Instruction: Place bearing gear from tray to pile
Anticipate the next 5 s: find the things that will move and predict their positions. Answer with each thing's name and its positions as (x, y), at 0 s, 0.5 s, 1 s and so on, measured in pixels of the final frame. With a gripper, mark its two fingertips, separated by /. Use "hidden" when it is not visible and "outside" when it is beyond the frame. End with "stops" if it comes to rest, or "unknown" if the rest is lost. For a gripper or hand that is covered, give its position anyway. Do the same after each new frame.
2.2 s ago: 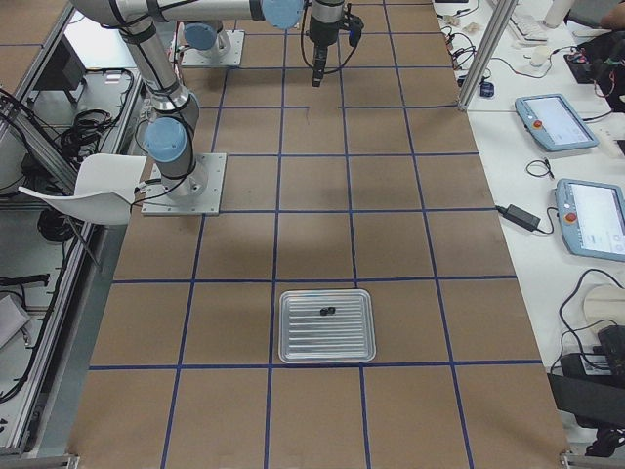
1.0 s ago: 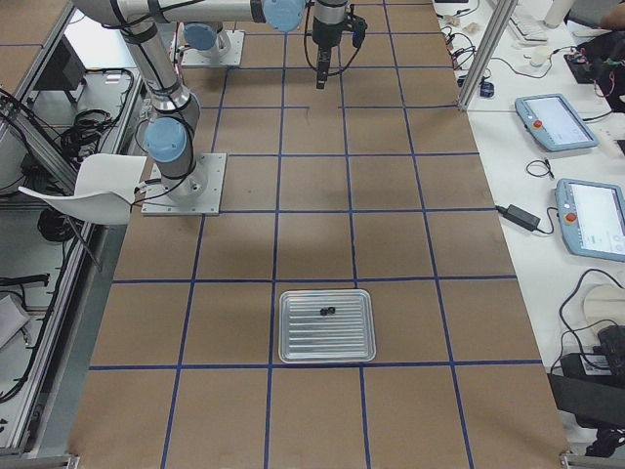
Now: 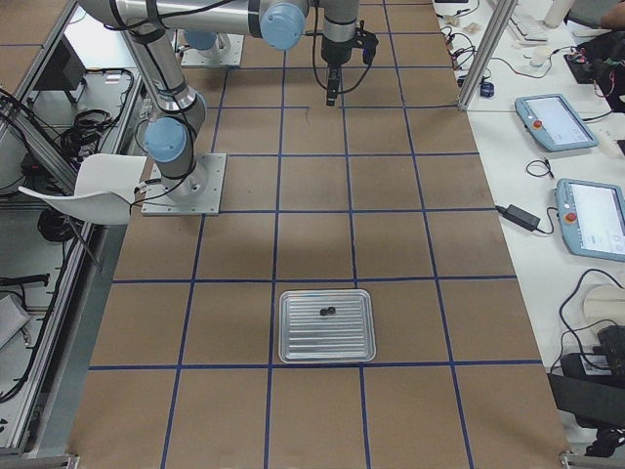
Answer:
small black bearing gear: (323, 312) (323, 312) (323, 312) (323, 312) (323, 312) (323, 312) (323, 312) (323, 312) (331, 282) (342, 243) (349, 195)
robot's right gripper: (332, 84)/(330, 105) (336, 131)/(340, 156) (334, 194)/(344, 222) (331, 254)/(347, 282) (327, 286)/(341, 314) (322, 299)/(335, 326) (318, 301)/(329, 325) (318, 306)/(325, 322) (316, 312)/(319, 319) (325, 280)/(328, 287) (352, 187)/(354, 194)

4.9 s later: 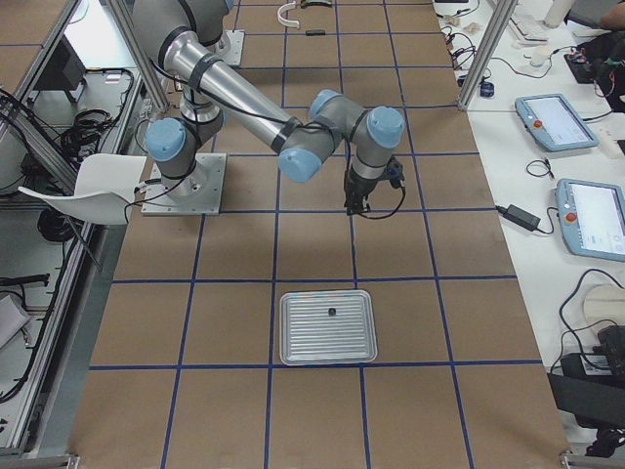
small black bearing gear: (350, 213) (349, 139) (343, 108) (334, 103) (326, 99) stops
robot's left gripper: outside outside outside outside outside outside outside outside (335, 4)/(336, 16) (344, 54)/(347, 68) (338, 83)/(341, 98)
robot's right gripper: (347, 210)/(349, 217) (354, 128)/(355, 133) (339, 92)/(339, 97) (329, 89)/(329, 93) (324, 96)/(325, 100) (329, 92)/(330, 103) (348, 102)/(348, 119) (350, 153)/(355, 175) (332, 218)/(342, 244) (328, 274)/(340, 302) (332, 295)/(344, 323)

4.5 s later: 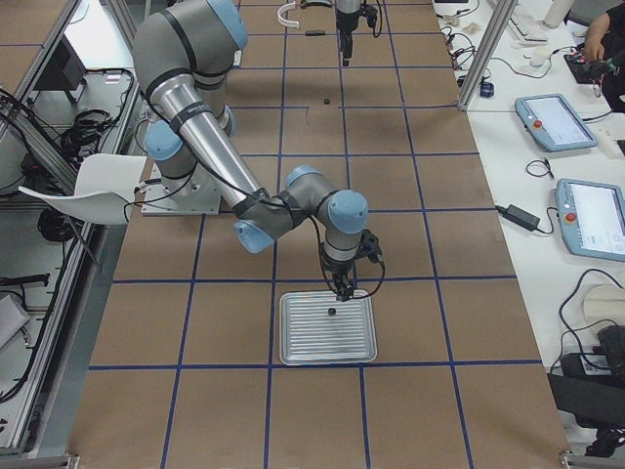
small black bearing gear: (332, 312) (332, 312) (332, 312) (332, 312) hidden hidden hidden hidden (360, 158) (353, 129) (346, 101)
robot's left gripper: (344, 51)/(346, 64) (339, 82)/(342, 97) (331, 85)/(334, 100) (330, 86)/(333, 101) (327, 92)/(330, 104) (323, 94)/(326, 106) (325, 96)/(327, 104) (328, 97)/(330, 105) (328, 98)/(329, 102) (336, 65)/(336, 69) (336, 32)/(336, 35)
robot's right gripper: (328, 271)/(340, 299) (332, 294)/(344, 322) (331, 298)/(342, 324) (329, 301)/(338, 323) (327, 306)/(334, 322) (328, 308)/(332, 316) (342, 267)/(345, 274) (362, 185)/(363, 192) (362, 155)/(363, 161) (358, 118)/(358, 123) (349, 89)/(348, 94)

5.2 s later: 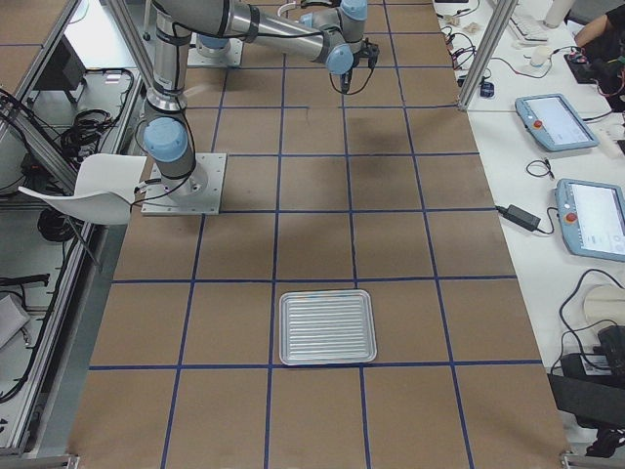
small black bearing gear: (344, 92) (333, 98) (325, 102) stops
robot's left gripper: (333, 27)/(333, 30) (328, 17)/(327, 19) (321, 13)/(320, 16) (324, 8)/(323, 14) (340, 20)/(339, 30) (343, 56)/(345, 66) (332, 86)/(337, 96) (329, 91)/(333, 103) (329, 94)/(332, 105) (329, 97)/(330, 101) (332, 93)/(333, 96)
robot's right gripper: (345, 87)/(345, 91) (328, 94)/(327, 99) (325, 95)/(324, 101) (333, 83)/(330, 100) (332, 81)/(331, 99) (319, 77)/(318, 96) stops

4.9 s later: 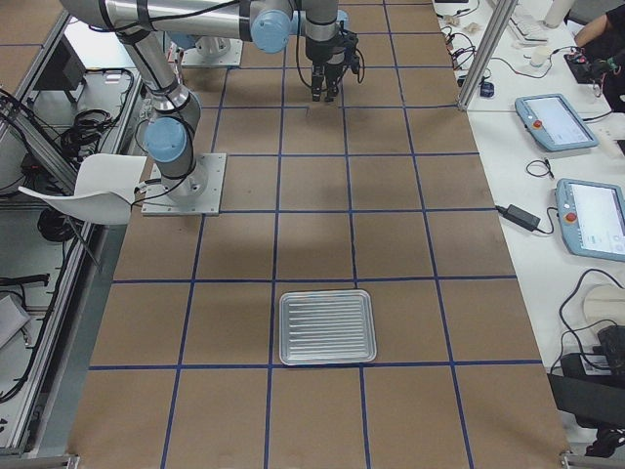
robot's left gripper: (331, 96)/(332, 99) (338, 69)/(338, 72) (339, 20)/(339, 23) (329, 5)/(328, 7) (325, 11)/(324, 14) (322, 15)/(321, 17) (323, 14)/(321, 18) (331, 2)/(329, 7) outside outside outside

